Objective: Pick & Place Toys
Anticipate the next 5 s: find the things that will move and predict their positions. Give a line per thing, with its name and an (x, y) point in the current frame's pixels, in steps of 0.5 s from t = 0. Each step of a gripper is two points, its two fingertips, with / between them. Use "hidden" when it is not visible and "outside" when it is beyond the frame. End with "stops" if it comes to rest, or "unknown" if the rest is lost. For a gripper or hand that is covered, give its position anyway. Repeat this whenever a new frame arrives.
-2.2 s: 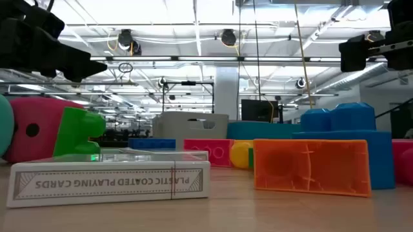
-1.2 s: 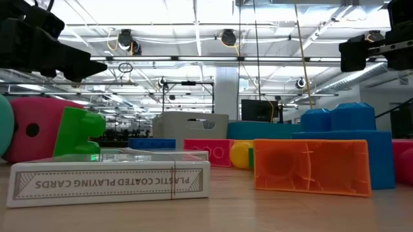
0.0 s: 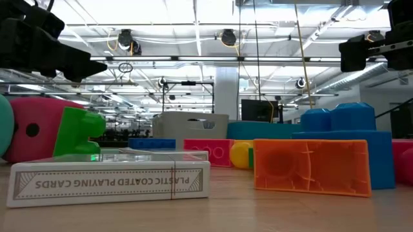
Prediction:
robot's right gripper: (408, 72)/(342, 81) (408, 72)/(342, 81) (408, 72)/(342, 81) outside/(353, 43) outside/(364, 2) outside/(347, 10) outside/(332, 24) outside/(341, 35) outside outside outside

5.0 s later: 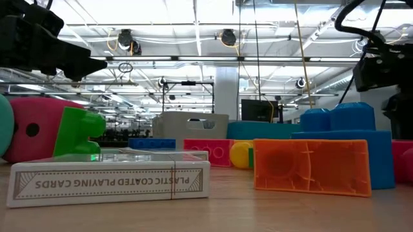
robot's left gripper: (107, 64)/(90, 52) (107, 64)/(90, 52) (107, 64)/(90, 52) (107, 64)/(90, 52) (107, 64)/(90, 52) (107, 64)/(90, 52) (107, 64)/(90, 52) (107, 64)/(90, 52) (107, 64)/(90, 52) (105, 23)/outside (111, 4)/outside
robot's right gripper: outside (402, 96)/(378, 115) (274, 24)/(274, 30) (248, 87)/(245, 82) (251, 131)/(246, 124) (252, 112)/(249, 108) (268, 68)/(254, 77) (287, 43)/(268, 61) (294, 21)/(273, 41) (294, 19)/(275, 39) (313, 7)/(287, 35)

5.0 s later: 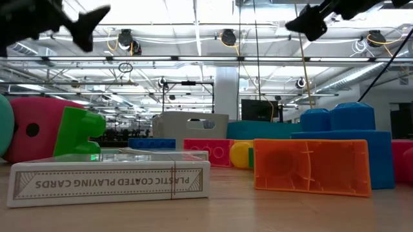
white plastic-coated playing card box: (111, 180) (111, 179) (109, 177) (99, 168) (95, 161) (113, 159) (133, 158) (143, 157) (146, 160) stops
white standard-size playing card box: (165, 159) (165, 159) (165, 159) (167, 157) (168, 156) (169, 156) (175, 154) (178, 153) stops
light green toy block: (77, 137) (77, 137) (78, 138) (80, 145) (83, 151) (90, 149) (99, 149) stops
robot's left gripper: (111, 4)/outside (151, 31)/outside (142, 164)/(61, 162) (103, 148)/(64, 164) (121, 149)/(87, 168) (141, 161)/(126, 184) (141, 170)/(132, 187) (142, 176)/(142, 176) (177, 109)/(177, 109) (138, 124)/(141, 125) (141, 141)/(144, 146)
robot's right gripper: (313, 7)/(287, 35) (324, 1)/(294, 30) outside/(292, 28) (310, 1)/(289, 32) (301, 11)/(282, 42) (300, 18)/(281, 48) stops

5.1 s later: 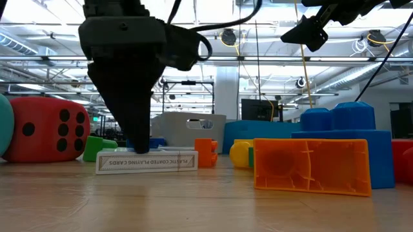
white plastic-coated playing card box: (147, 161) (156, 146) (168, 125) (185, 93) (204, 66) (225, 64) (225, 64) (227, 28) (243, 61) (257, 94) (262, 122)
robot's left gripper: (139, 154)/(142, 161) (139, 175)/(139, 182) (138, 170)/(135, 169) (137, 172)/(133, 173) (201, 91)/(203, 87) (216, 93)/(220, 89) (216, 93)/(221, 89) (203, 52)/(207, 47) (192, 67)/(199, 63) (194, 66)/(202, 64) (197, 67)/(205, 64)
robot's right gripper: (299, 18)/(281, 48) (299, 19)/(281, 48) (299, 19)/(281, 49) (299, 19)/(281, 49) (282, 40)/(266, 70) (244, 60)/(233, 88) (231, 78)/(230, 81) (238, 57)/(237, 59) (255, 87)/(255, 89) (266, 113)/(267, 114) (261, 127)/(261, 129)

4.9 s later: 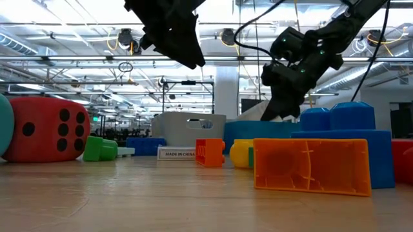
white plastic-coated playing card box: (261, 121) (266, 128) (266, 128) hidden hidden hidden hidden hidden hidden hidden hidden
white standard-size playing card box: (179, 153) (179, 153) (179, 153) (179, 153) (180, 153) (172, 155) (152, 158) (138, 159) (143, 159) (146, 159) (163, 149)
red-orange toy brick: (210, 153) (210, 153) (210, 153) (210, 153) (210, 153) (217, 159) (227, 169) (226, 173) stops
robot's left gripper: (196, 67)/(205, 64) (198, 68)/(206, 65) (210, 92)/(219, 90) (212, 104)/(220, 103) (205, 120)/(214, 120) (190, 159)/(191, 159) (165, 103)/(167, 101) (135, 122)/(156, 106) (130, 165)/(143, 175) (145, 125)/(159, 121) (137, 171)/(149, 179)
robot's right gripper: (261, 128)/(261, 129) (253, 101)/(255, 108) (264, 97)/(262, 103) (264, 127)/(264, 127) (257, 114)/(258, 114) (258, 115)/(258, 115) (258, 113)/(258, 113) (260, 111)/(260, 111) stops

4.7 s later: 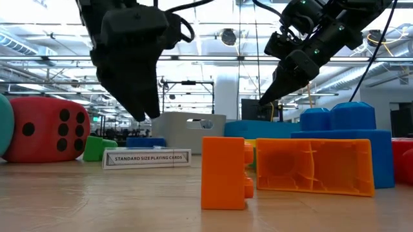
white standard-size playing card box: (146, 159) (173, 142) (193, 151) (202, 158) (203, 157) (198, 155) (197, 155) (214, 96) (215, 75) (219, 66) (227, 63)
yellow toy block: (250, 155) (250, 155) (262, 155) (267, 155) stops
robot's left gripper: (143, 125)/(156, 123) (138, 182)/(148, 197) (164, 171)/(165, 177) (186, 129)/(191, 132) (226, 147)/(221, 154) (201, 160)/(203, 164) (198, 158)/(202, 166) (220, 86)/(225, 101) (214, 68)/(218, 86) (221, 56)/(228, 74) (226, 55)/(235, 73)
robot's right gripper: (258, 110)/(258, 110) (259, 110)/(259, 110) (258, 109)/(258, 110) (258, 109)/(258, 110) (258, 109)/(258, 110) (258, 109)/(258, 110) (258, 109)/(258, 109) (248, 82)/(246, 85) (234, 73)/(232, 88) (230, 63)/(229, 82) (230, 62)/(229, 66)

